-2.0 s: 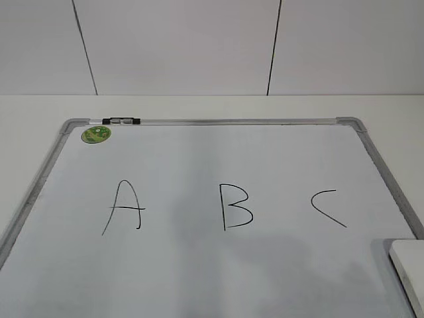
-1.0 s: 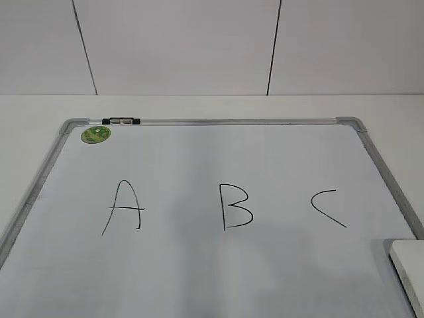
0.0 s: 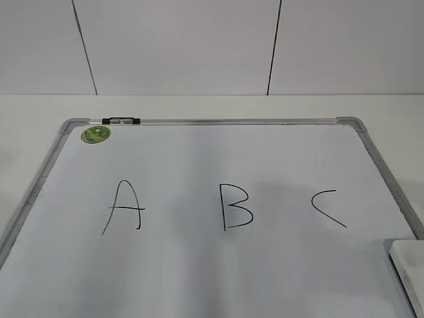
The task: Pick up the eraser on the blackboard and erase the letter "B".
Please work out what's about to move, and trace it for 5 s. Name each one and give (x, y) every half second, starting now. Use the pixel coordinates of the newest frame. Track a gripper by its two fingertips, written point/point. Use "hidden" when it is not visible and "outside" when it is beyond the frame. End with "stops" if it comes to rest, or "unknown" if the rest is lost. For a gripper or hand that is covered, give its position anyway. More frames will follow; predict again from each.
robot's left gripper: outside outside (11, 150)/(35, 152) (36, 168)/(58, 170) (50, 164)/(70, 166) (50, 177)/(68, 179) (49, 179)/(66, 181) (51, 179)/(68, 181) (53, 183)/(68, 184) (60, 184)/(64, 185) (60, 185)/(64, 185)

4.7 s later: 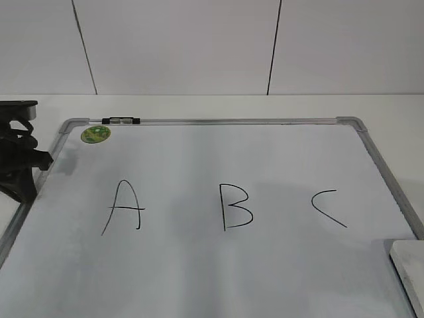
white whiteboard eraser: (423, 281) (423, 281) (423, 281) (423, 281) (423, 281) (423, 281) (423, 281) (420, 270) (410, 240) (380, 215) (313, 199)
robot's right gripper: outside outside outside outside (415, 293)/outside (409, 290)/outside (409, 305)/outside (416, 310)/outside (417, 284)/outside (357, 204)/(394, 207) (264, 186)/(295, 179)

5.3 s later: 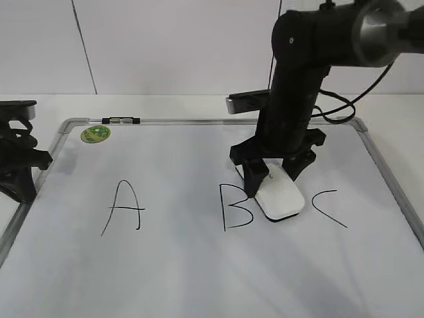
white whiteboard eraser: (270, 188) (263, 195) (221, 217) (203, 220) (260, 179) (230, 197) (217, 208) (246, 189) (233, 197) (243, 176) (301, 132)
robot's right gripper: (252, 191)/(280, 183) (248, 200)/(276, 191) (202, 220)/(229, 204) (182, 222)/(212, 208) (248, 179)/(276, 172) (209, 201)/(236, 187) (195, 212)/(223, 197) (253, 181)/(281, 175) (218, 200)/(245, 188) (212, 191)/(240, 179) (283, 126)/(315, 123)

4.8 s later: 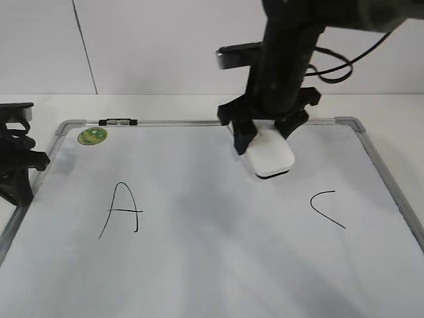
white whiteboard eraser: (262, 147) (341, 119) (367, 159) (376, 172) (380, 173) (378, 179) (376, 182) stops
robot's left gripper: (61, 188)/(64, 188) (62, 188)/(66, 188) (63, 187)/(66, 187) (63, 187)/(67, 187) (64, 187)/(67, 187) (64, 187)/(67, 187) (64, 187)/(67, 187) (64, 187)/(67, 187) (63, 187)/(68, 187) (57, 169)/(78, 169) (51, 119)/(68, 119)
robot's right gripper: (241, 150)/(271, 142) (319, 119)/(352, 119) (344, 158)/(378, 159) (357, 173)/(390, 172) (361, 172)/(394, 172) (357, 184)/(389, 185) (358, 185)/(390, 185) (360, 184)/(396, 184) (363, 145)/(401, 145) (363, 111)/(402, 113) (404, 83)/outside

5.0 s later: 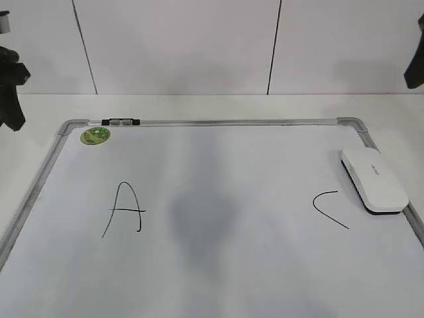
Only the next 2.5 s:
robot's left gripper: (48, 115)/(66, 115) outside outside outside stops
robot's right gripper: (410, 81)/outside outside outside stops

